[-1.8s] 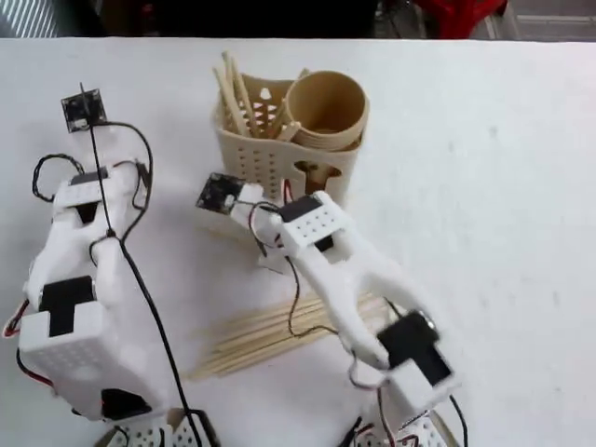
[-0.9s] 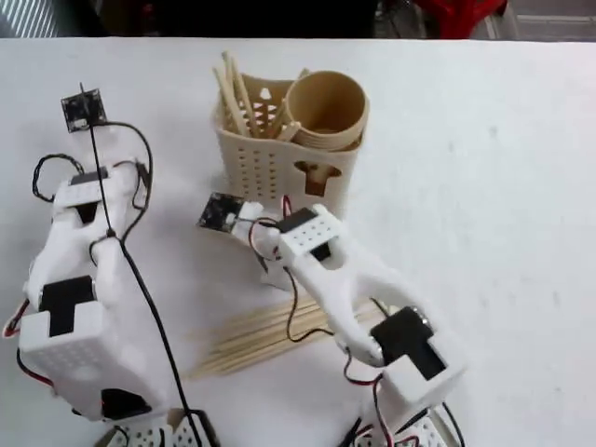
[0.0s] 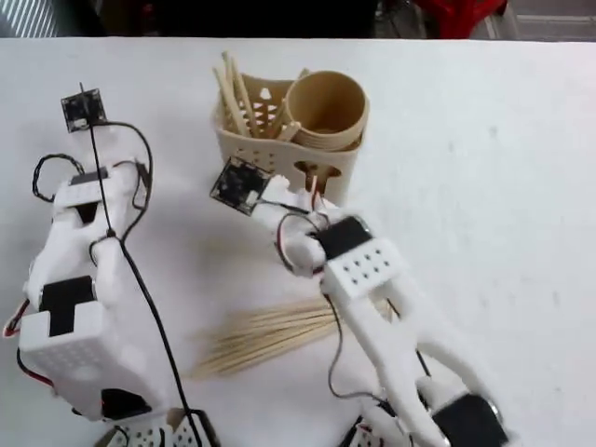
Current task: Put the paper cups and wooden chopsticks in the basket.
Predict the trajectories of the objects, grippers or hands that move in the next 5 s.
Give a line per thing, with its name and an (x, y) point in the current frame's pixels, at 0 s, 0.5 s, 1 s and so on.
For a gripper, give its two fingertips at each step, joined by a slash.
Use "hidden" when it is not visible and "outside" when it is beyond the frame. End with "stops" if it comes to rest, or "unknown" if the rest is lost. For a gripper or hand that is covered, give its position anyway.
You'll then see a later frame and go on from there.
wooden chopstick: hidden (240, 63) hidden hidden hidden (237, 108) stops
wooden chopstick: (275, 242) (275, 255) (275, 258) (275, 258) (275, 258) (275, 258) (275, 258) (275, 258) (275, 258) (269, 250) hidden
left gripper: (130, 186)/(121, 184) (130, 186)/(121, 184) (130, 186)/(121, 184) (130, 186)/(121, 184) (129, 180)/(118, 177) (142, 178)/(131, 173) (220, 217)/(213, 204) (279, 256)/(278, 237) (293, 263)/(293, 246) (292, 253)/(292, 244) (273, 238)/(272, 229)
right gripper: (276, 234)/(282, 225) (240, 92)/(251, 86) (190, 34)/(201, 28) (185, 37)/(206, 25) (278, 118)/(304, 106) (376, 223)/(403, 213) (403, 309)/(424, 306) (411, 327)/(430, 325) stops

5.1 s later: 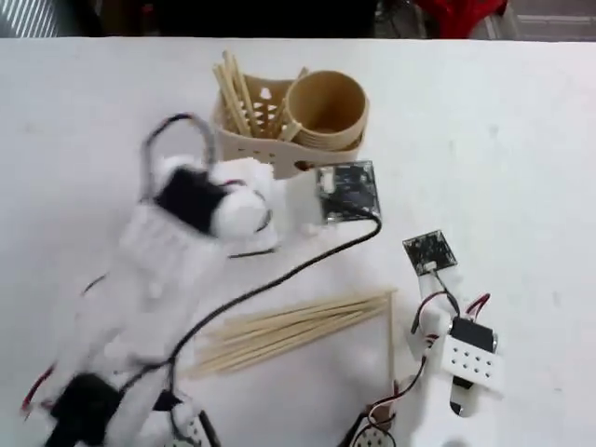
wooden chopstick: hidden hidden hidden (251, 71) (268, 108) (273, 117) (274, 121) (274, 126) (275, 131) stops
left gripper: (268, 235)/(267, 225) (260, 163)/(256, 157) (252, 91)/(245, 89) (254, 101)/(244, 98) (268, 232)/(260, 221) (276, 284)/(267, 272) (219, 216)/(208, 210) (211, 213)/(200, 207) (203, 210)/(192, 205) (197, 209)/(187, 204) (194, 209)/(184, 204)
right gripper: (413, 328)/(431, 326) (413, 328)/(431, 326) (413, 328)/(431, 326) (412, 329)/(431, 327) (412, 333)/(430, 331) (408, 346)/(427, 344) (386, 338)/(403, 333) (410, 290)/(424, 288) (434, 243)/(445, 242) (383, 155)/(394, 153) (283, 41)/(294, 36)

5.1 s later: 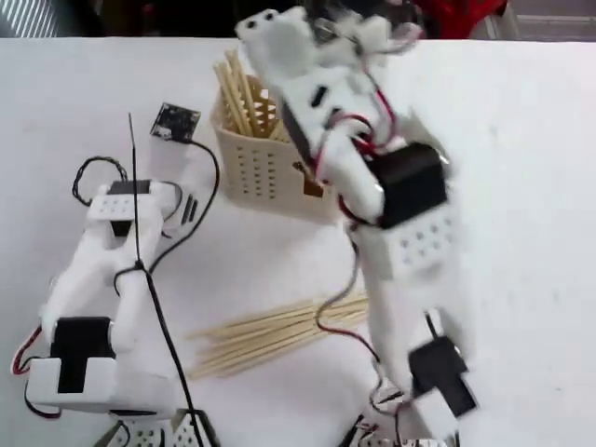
beige perforated basket: (288, 152) (288, 152) (288, 152) (288, 152) (325, 156) (335, 156) (312, 156) stops
stack of brown paper cups: hidden hidden hidden (324, 115) (374, 111) (384, 112) (349, 117) stops
wooden chopstick: (237, 108) (237, 108) (237, 108) (237, 108) (304, 111) (316, 115) (255, 122) stops
wooden chopstick: (275, 133) hidden hidden (275, 133) (340, 133) (353, 134) (308, 141) stops
wooden chopstick: hidden hidden (241, 102) (241, 102) (310, 106) (324, 111) (260, 117) stops
left gripper: (194, 209)/(183, 204) (194, 209)/(183, 204) (194, 209)/(183, 204) (200, 212)/(190, 206) (240, 218)/(231, 210) (230, 218)/(221, 210) (178, 223)/(168, 216) (227, 281)/(219, 268) (267, 303)/(262, 286) (293, 316)/(290, 299) (296, 316)/(293, 305)
right gripper: (263, 19)/(274, 13) (258, 38)/(274, 29) (253, 58)/(274, 44) (337, 178)/(359, 168) (394, 285)/(414, 279) (406, 323)/(424, 320) (413, 332)/(431, 328) (412, 333)/(431, 329) (412, 335)/(431, 332) (411, 340)/(429, 336) (409, 346)/(427, 343)

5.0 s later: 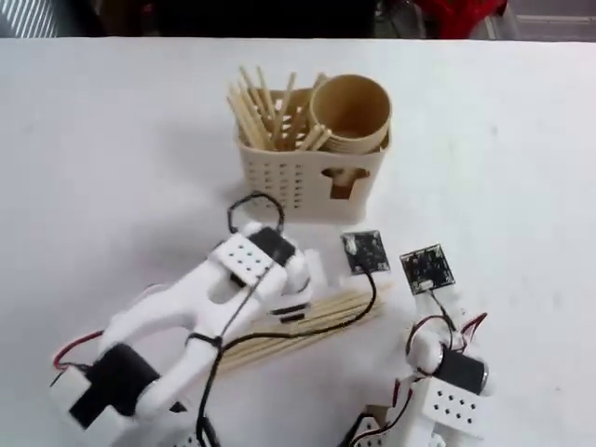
wooden chopstick: (293, 315) (289, 296) (284, 278) (279, 259) (285, 109) (280, 57) (278, 67) (283, 74) (287, 81) stops
wooden chopstick: (304, 307) (299, 291) (295, 274) (291, 258) stops
wooden chopstick: (275, 318) (272, 303) (268, 289) (265, 275) stops
wooden chopstick: (288, 319) (282, 306) (276, 292) (270, 278) stops
left gripper: (296, 316)/(293, 305) (291, 298)/(288, 288) (286, 280)/(282, 271) (280, 263)/(277, 253) (292, 107)/(282, 104) (286, 50)/(275, 51) (279, 102)/(269, 100) (277, 182)/(268, 174) (276, 262)/(267, 249) (286, 271)/(277, 255) (291, 266)/(282, 251)

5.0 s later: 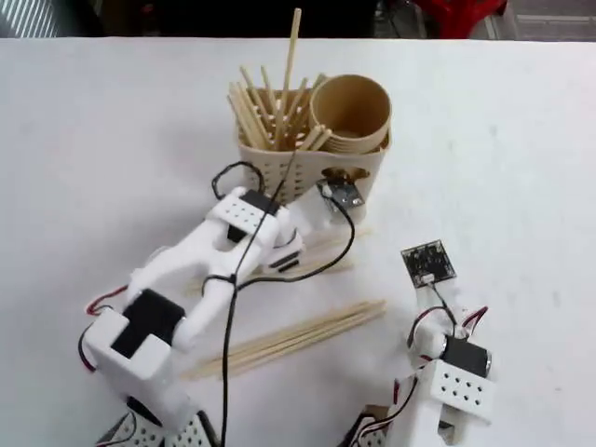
wooden chopstick: (288, 82) (288, 82) (288, 82) (288, 82) (288, 82) (290, 82) (296, 84) (296, 84) (291, 81) (281, 79) (273, 96)
wooden chopstick: (291, 258) (289, 261) (290, 247) (293, 101) (272, 57) (280, 71) (293, 81) (294, 82) (288, 77) (274, 66) (260, 59)
left gripper: (292, 266)/(282, 250) (288, 266)/(284, 258) (283, 254)/(280, 246) (285, 118)/(275, 112) (279, 50)/(267, 51) (279, 79)/(267, 78) (277, 72)/(262, 68) (303, 59)/(282, 54) (304, 49)/(287, 45) (284, 40)/(273, 38) (265, 30)/(253, 29)

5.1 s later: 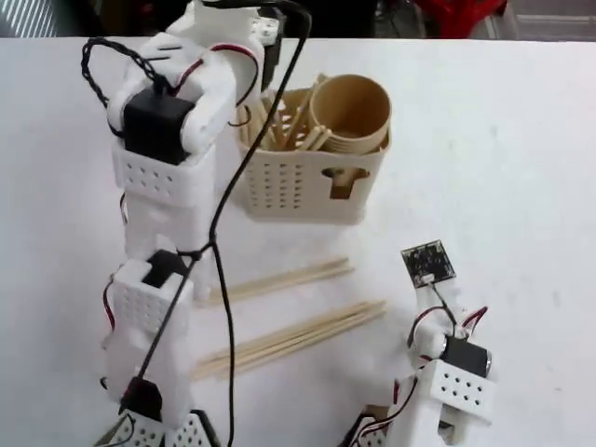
wooden chopstick: (256, 58) (250, 51) (249, 60) (256, 79) (259, 101) (259, 102) (260, 104) stops
left gripper: (260, 28)/(249, 26) (249, 17)/(237, 16) (251, 22)/(240, 21) (261, 22)/(245, 20) (270, 13)/(246, 8) (273, 50)/(251, 43) (282, 142)/(264, 131) (290, 231)/(277, 215) (290, 270)/(281, 252) (292, 272)/(283, 255) (289, 281)/(281, 264)

